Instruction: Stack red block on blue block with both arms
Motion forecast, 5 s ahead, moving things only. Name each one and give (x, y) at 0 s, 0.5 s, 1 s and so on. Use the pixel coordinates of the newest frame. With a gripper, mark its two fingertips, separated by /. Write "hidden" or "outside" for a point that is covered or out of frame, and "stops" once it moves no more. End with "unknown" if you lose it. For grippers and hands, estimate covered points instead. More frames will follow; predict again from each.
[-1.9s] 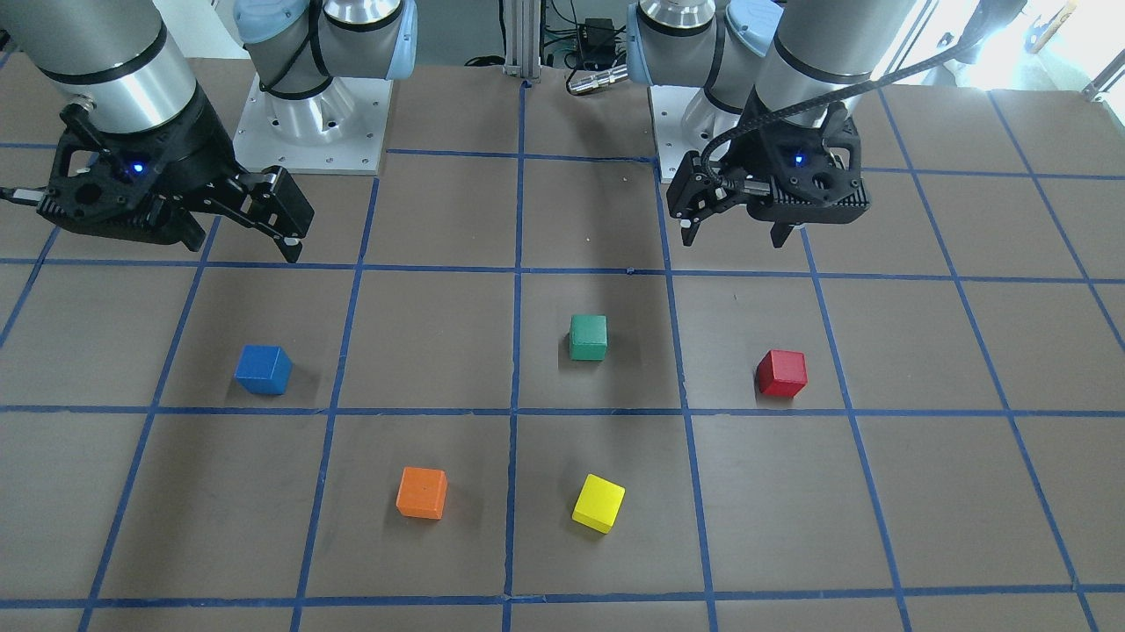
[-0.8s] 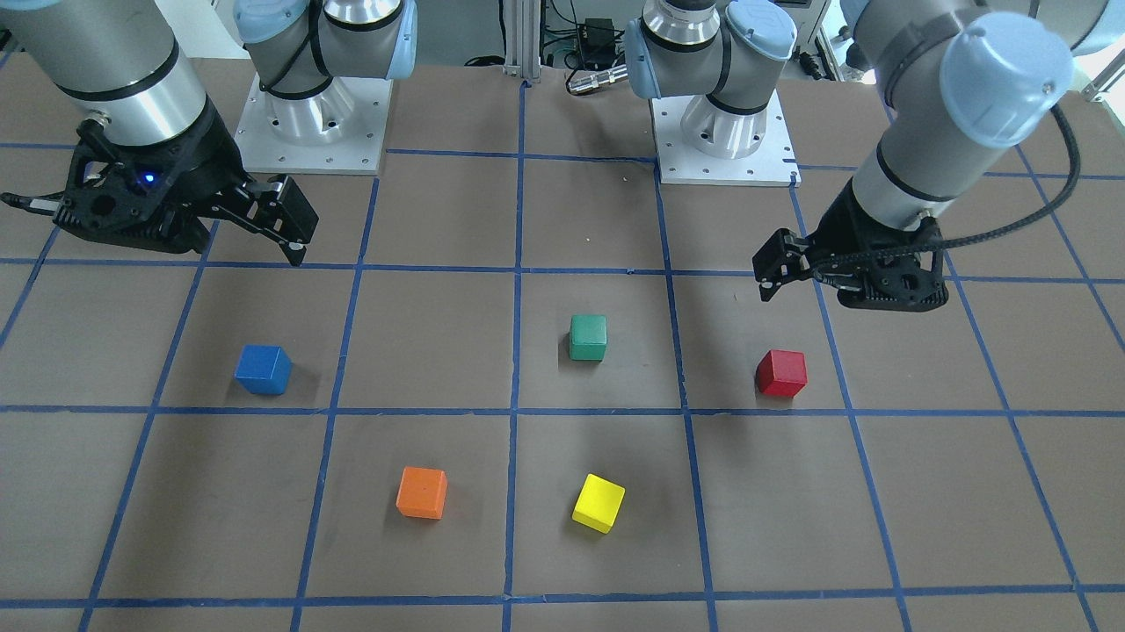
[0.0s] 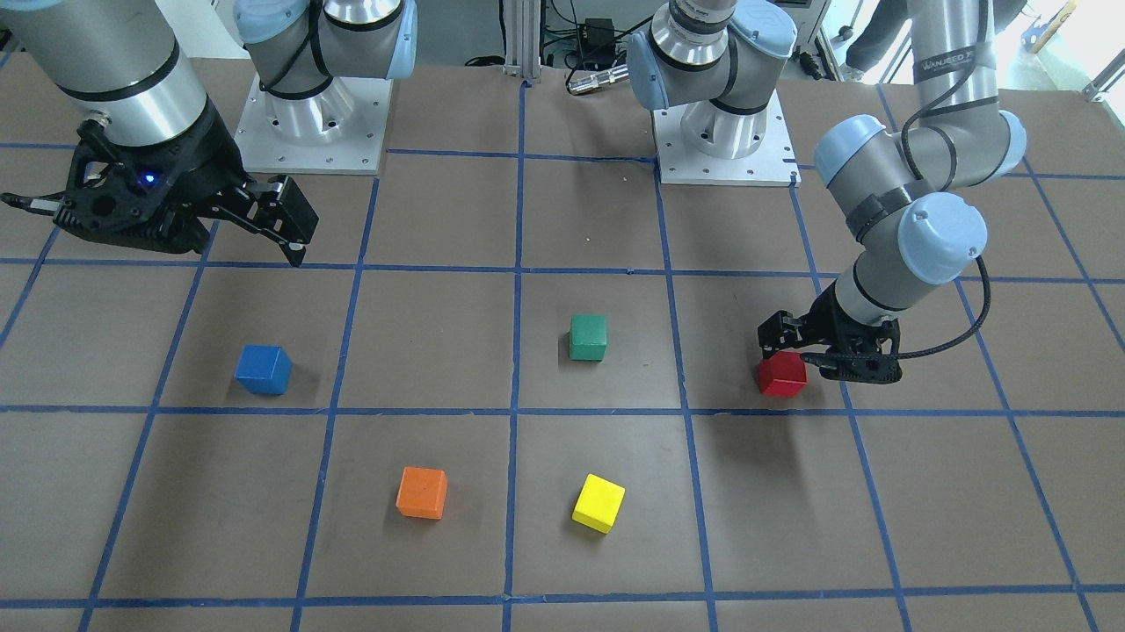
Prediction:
red block: (780, 374) (780, 374) (782, 377) (720, 375) (610, 366) (499, 358) (476, 357) (469, 357) stops
robot's left gripper: (824, 358)/(766, 353) (806, 369)/(752, 364) (800, 374)/(765, 371) (753, 377)/(713, 371) (600, 358)/(559, 354) (512, 348)/(473, 345) (484, 353)/(447, 350) (482, 356)/(442, 353) (519, 352)/(452, 348) (657, 347)/(581, 345) (792, 296)/(710, 295)
robot's right gripper: (297, 258)/(210, 246) (296, 258)/(209, 246) (296, 258)/(209, 246) (295, 258)/(208, 247) (289, 257)/(201, 246) (287, 254)/(199, 244) (287, 253)/(198, 244) (286, 253)/(197, 245) (292, 252)/(204, 244) (353, 260)/(278, 243) (449, 309)/(385, 289)

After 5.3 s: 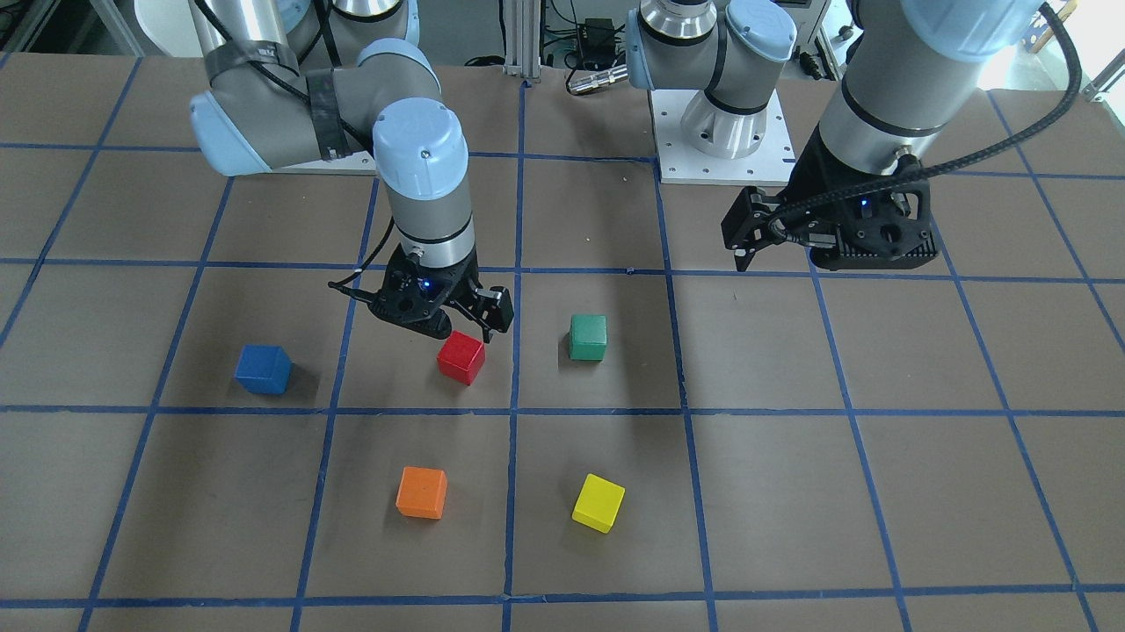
red block: (461, 358) (461, 358) (461, 358) (436, 358) (352, 359) (268, 360) (235, 358) (240, 355) (245, 352) stops
robot's right gripper: (485, 335)/(424, 315) (498, 370)/(440, 348) (488, 365)/(433, 342) (474, 362)/(435, 348) (413, 364)/(377, 353) (289, 363)/(250, 353) (250, 357)/(212, 348) (264, 349)/(226, 343) (262, 354)/(223, 348) (265, 356)/(226, 350) (276, 357)/(227, 350)

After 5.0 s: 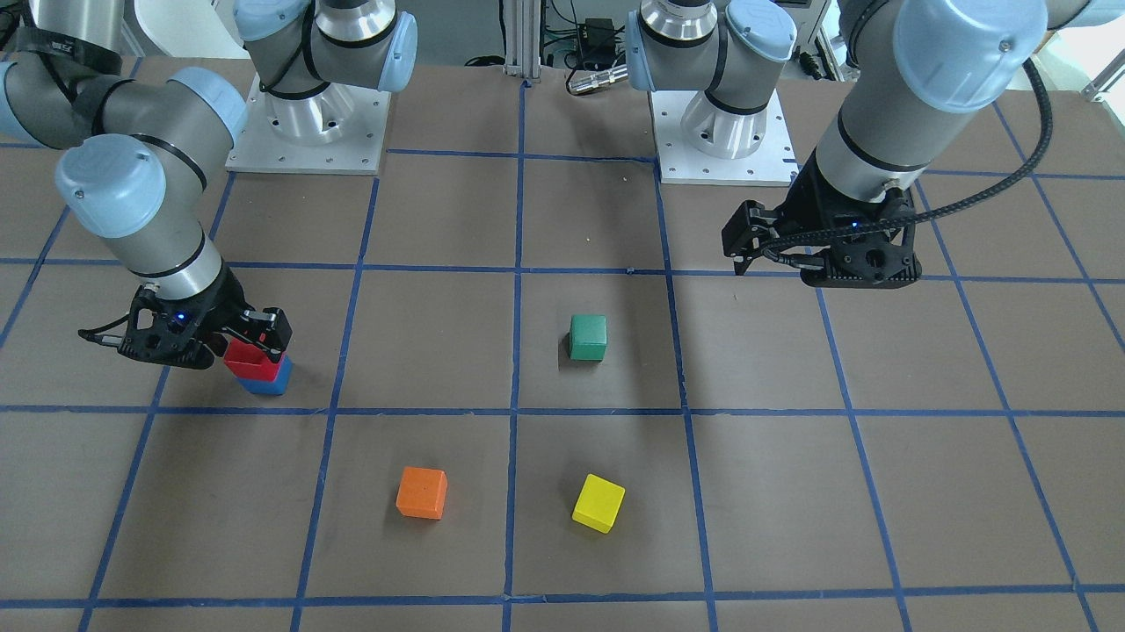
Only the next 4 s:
robot's left gripper: (819, 270)/(739, 269) (818, 270)/(739, 269) (820, 262)/(740, 262) (819, 256)/(738, 257) (821, 249)/(740, 251) (822, 246)/(740, 248) (816, 264)/(734, 265) (813, 274)/(729, 274) (785, 276)/(700, 273)
robot's right gripper: (276, 357)/(227, 350) (251, 353)/(185, 346) (265, 298)/(185, 288) (303, 251)/(217, 241) (288, 253)/(197, 241) (281, 261)/(188, 249) (288, 277)/(197, 263) stops

